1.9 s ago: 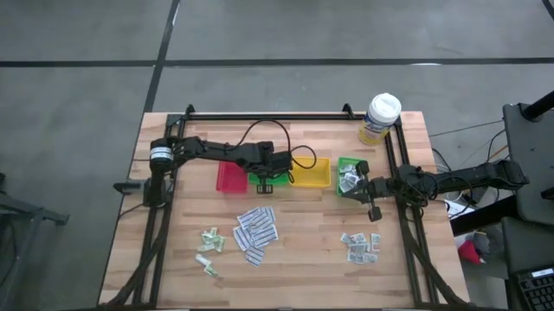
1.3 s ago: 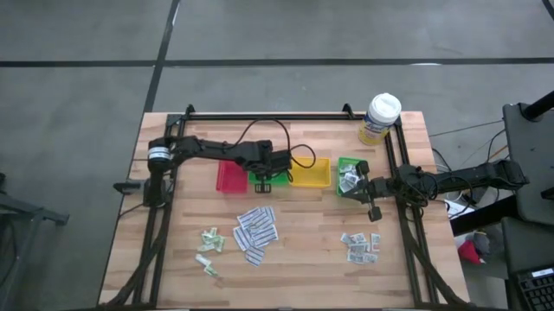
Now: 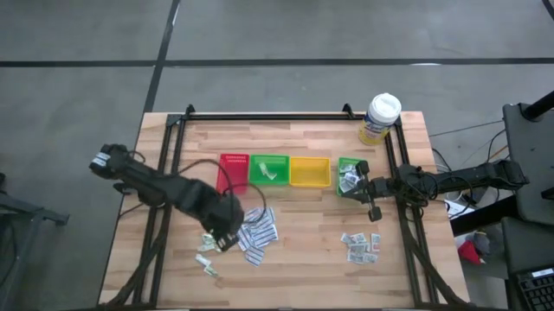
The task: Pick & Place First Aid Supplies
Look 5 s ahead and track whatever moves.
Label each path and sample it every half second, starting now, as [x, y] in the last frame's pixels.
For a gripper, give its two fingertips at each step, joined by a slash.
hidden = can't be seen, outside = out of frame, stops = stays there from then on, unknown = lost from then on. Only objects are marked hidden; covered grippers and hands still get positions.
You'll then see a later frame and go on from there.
robot's left gripper: [223, 225]/[227, 230] [225, 253]/[228, 258] [219, 268]/[220, 274] [218, 269]/[216, 276] [218, 269]/[217, 276] [220, 269]/[218, 276] [223, 266]/[222, 273] [224, 267]/[223, 273] [223, 268]/[223, 271] [224, 270]/[224, 270] [233, 269]/[233, 269]

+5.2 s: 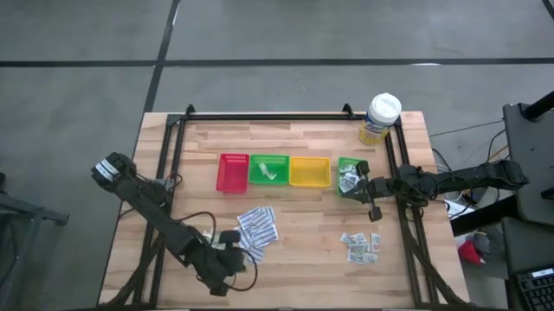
small green-white bandage packet: hidden [265, 241] [268, 213] [271, 186] hidden hidden hidden hidden hidden hidden [273, 175]
robot's left gripper: [245, 271]/[245, 271] [262, 241]/[262, 241] [269, 205]/[269, 205] [271, 177]/[271, 177] [272, 164]/[272, 164] [271, 158]/[271, 158] [271, 163]/[271, 163] [274, 167]/[274, 167] [274, 169]/[274, 169] [275, 167]/[275, 169] [273, 157]/[273, 162]

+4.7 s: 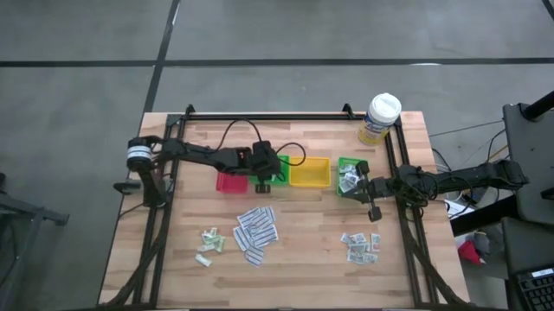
robot's left gripper: [276, 164]/[276, 168] [267, 156]/[268, 163] [250, 178]/[251, 184] [239, 218]/[241, 223] [220, 247]/[224, 250] [204, 258]/[209, 260] [196, 258]/[201, 260] [195, 263]/[200, 265] [195, 261]/[200, 263] stops

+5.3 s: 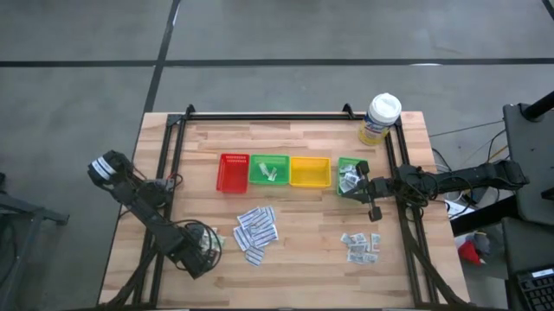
small green-white bandage packet: hidden hidden hidden hidden hidden hidden [259, 175] [260, 169] [262, 163] [264, 164] [267, 166]
robot's left gripper: [194, 259]/[195, 259] [194, 258]/[194, 258] [195, 268]/[195, 268] [234, 260]/[234, 260] [243, 230]/[243, 230] [253, 197]/[253, 197] [256, 165]/[256, 165] [255, 149]/[255, 149] [254, 146]/[254, 146] [260, 155]/[260, 155] [263, 159]/[263, 159]

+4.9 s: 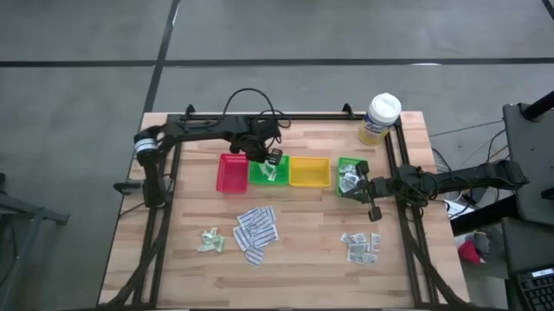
robot's left gripper: [263, 159]/[263, 159] [262, 160]/[262, 160] [263, 167]/[263, 167] [264, 166]/[264, 166] [261, 165]/[267, 168] [264, 160]/[271, 162] [261, 159]/[268, 162] [242, 174]/[248, 180] [235, 194]/[240, 200] [221, 205]/[227, 211] [204, 221]/[209, 228]
robot's right gripper: [341, 195]/[341, 195] [341, 195]/[341, 195] [341, 195]/[341, 195] [341, 195]/[341, 195] [341, 195]/[341, 195] [341, 195]/[341, 195] [344, 193]/[344, 193] [343, 194]/[343, 194] [345, 186]/[345, 186] [351, 186]/[351, 186] [351, 187]/[351, 186]

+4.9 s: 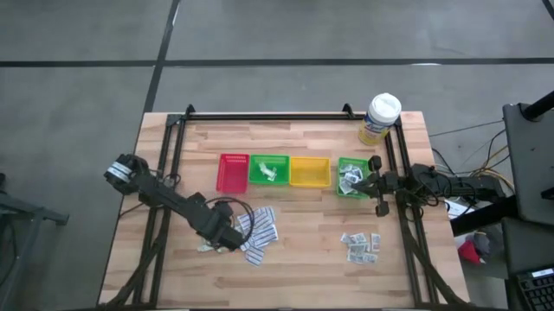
small green-white bandage packet: [206, 247] hidden hidden hidden hidden hidden hidden hidden hidden hidden [256, 206]
robot's left gripper: [207, 217]/[211, 224] [202, 242]/[206, 250] [199, 246]/[202, 254] [199, 245]/[202, 253] [201, 244]/[204, 251] [203, 252]/[204, 255] [195, 254]/[195, 254] [196, 258]/[196, 258] [229, 255]/[229, 255] [246, 230]/[246, 230] [253, 208]/[253, 208]

